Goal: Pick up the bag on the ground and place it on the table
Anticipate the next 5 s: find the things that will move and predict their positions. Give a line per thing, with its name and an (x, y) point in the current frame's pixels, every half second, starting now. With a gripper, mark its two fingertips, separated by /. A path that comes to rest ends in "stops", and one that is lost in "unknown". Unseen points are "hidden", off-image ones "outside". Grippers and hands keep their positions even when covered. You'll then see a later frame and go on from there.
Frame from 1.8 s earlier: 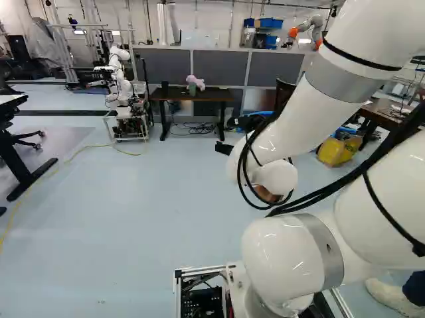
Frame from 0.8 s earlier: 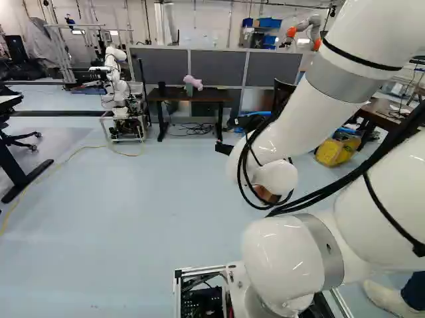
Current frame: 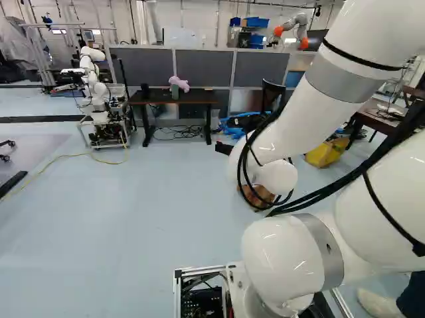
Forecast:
brown paper bag: (256, 187) (246, 191) (236, 198) (233, 206) (231, 214) stops
robot's right gripper: (220, 143)/(249, 142) (220, 143)/(249, 142) (220, 143)/(249, 142) (220, 143)/(249, 142) (220, 141)/(249, 141) (221, 138)/(249, 138) (222, 141)/(248, 141) (222, 147)/(246, 147) (221, 154)/(244, 153) (219, 160)/(241, 159) (219, 170)/(240, 168)

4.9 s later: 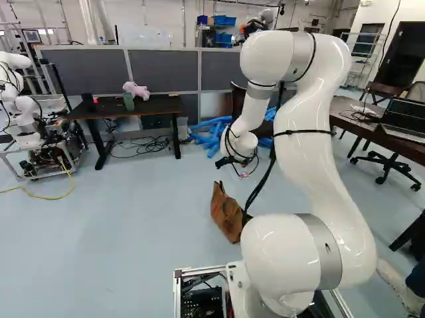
robot's right gripper: (219, 168)/(240, 166) (219, 176)/(240, 173) (220, 183)/(238, 175) (220, 188)/(236, 178) (220, 194)/(236, 185) (220, 200)/(237, 191) (221, 202)/(237, 193) (221, 203)/(236, 195) (221, 208)/(236, 199) (223, 209)/(233, 203) (228, 206)/(228, 206)

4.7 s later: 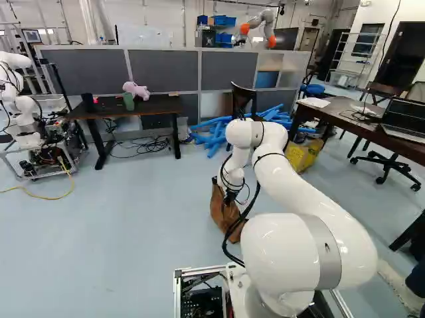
robot's right gripper: (225, 208)/(230, 205) (228, 206)/(228, 206) (228, 204)/(228, 204) (227, 203)/(227, 202) (225, 201)/(226, 201) (224, 201)/(224, 200) (224, 201)/(225, 201) (223, 201)/(224, 201) (222, 201)/(222, 201) (221, 202)/(222, 201) (222, 198)/(223, 198)

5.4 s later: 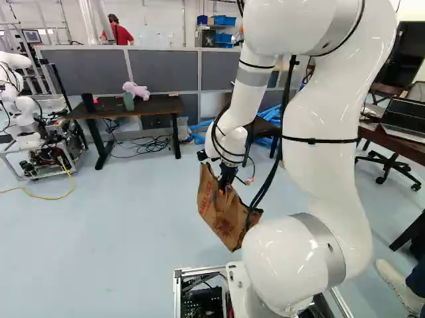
brown paper bag: (227, 209) (228, 206) (228, 203) (228, 199) (229, 196) (231, 189) (234, 184) (237, 180) (239, 172) (241, 165) (242, 159)
robot's right gripper: (223, 195)/(223, 194) (224, 191)/(224, 190) (224, 187)/(225, 186) (225, 183)/(225, 182) (225, 178)/(225, 178) (226, 171)/(227, 170) (228, 165)/(229, 165) (230, 161)/(231, 160) (231, 153)/(232, 153) (232, 145)/(233, 145) (232, 138)/(233, 138)

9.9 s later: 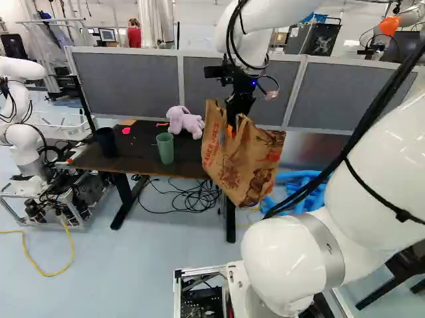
brown paper bag: (240, 154) (239, 150) (238, 143) (237, 137) (236, 132) (233, 130) (229, 134) (228, 137) (229, 139) stops
robot's right gripper: (232, 137)/(232, 136) (232, 132)/(233, 132) (232, 127)/(233, 127) (232, 123)/(233, 122) (232, 118)/(232, 118) (229, 117)/(229, 117) (225, 122)/(226, 122) (223, 127)/(224, 127) (218, 128)/(229, 125) (214, 126)/(234, 121) (214, 120)/(235, 115)

